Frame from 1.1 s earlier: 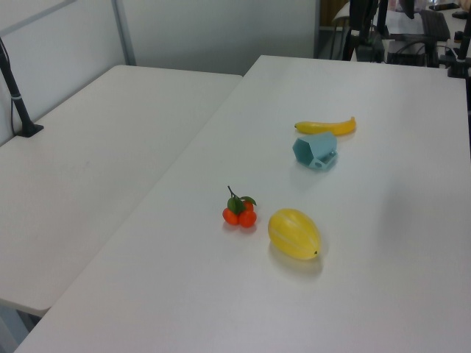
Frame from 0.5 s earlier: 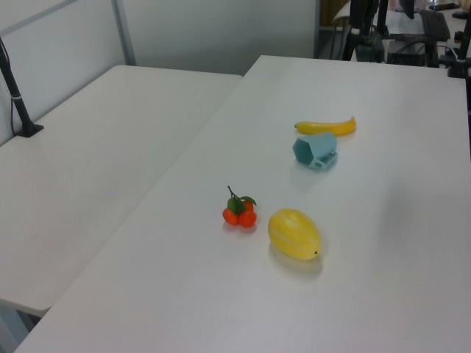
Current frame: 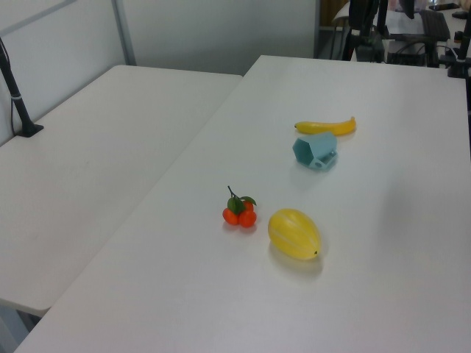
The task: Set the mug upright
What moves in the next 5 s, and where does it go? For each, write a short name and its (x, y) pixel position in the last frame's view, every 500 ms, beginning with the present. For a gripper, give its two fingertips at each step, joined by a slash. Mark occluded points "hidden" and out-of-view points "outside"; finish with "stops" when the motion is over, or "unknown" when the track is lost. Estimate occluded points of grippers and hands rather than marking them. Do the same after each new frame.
light blue mug: (316, 150) (316, 150) (316, 150) (316, 150) (316, 150) (317, 147) (313, 140) (312, 122) (313, 99) (312, 110) (296, 130)
gripper: (363, 37)/(353, 46) (351, 42)/(325, 53) (314, 98)/(285, 113) (313, 124)/(288, 142) (326, 131)/(304, 153) (326, 133)/(319, 141) (323, 135)/(321, 137) (319, 118)/(317, 120) (318, 98)/(316, 99) (313, 111)/(312, 112) (295, 130)/(295, 131)

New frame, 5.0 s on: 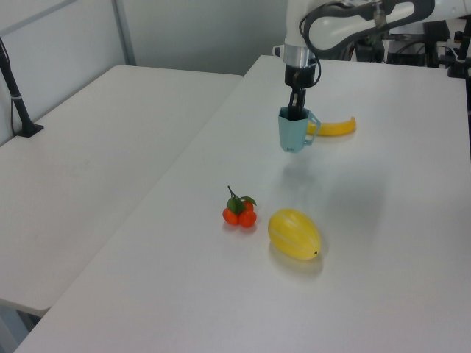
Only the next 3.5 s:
light blue mug: (296, 129) (294, 142) (293, 149) stops
gripper: (295, 130)/(295, 131) (293, 142)/(292, 143) (293, 141)/(291, 147) (289, 115)/(285, 128) (327, 57)/(317, 66) (374, 30)/(356, 37) (368, 36)/(355, 44) (357, 39)/(348, 48)

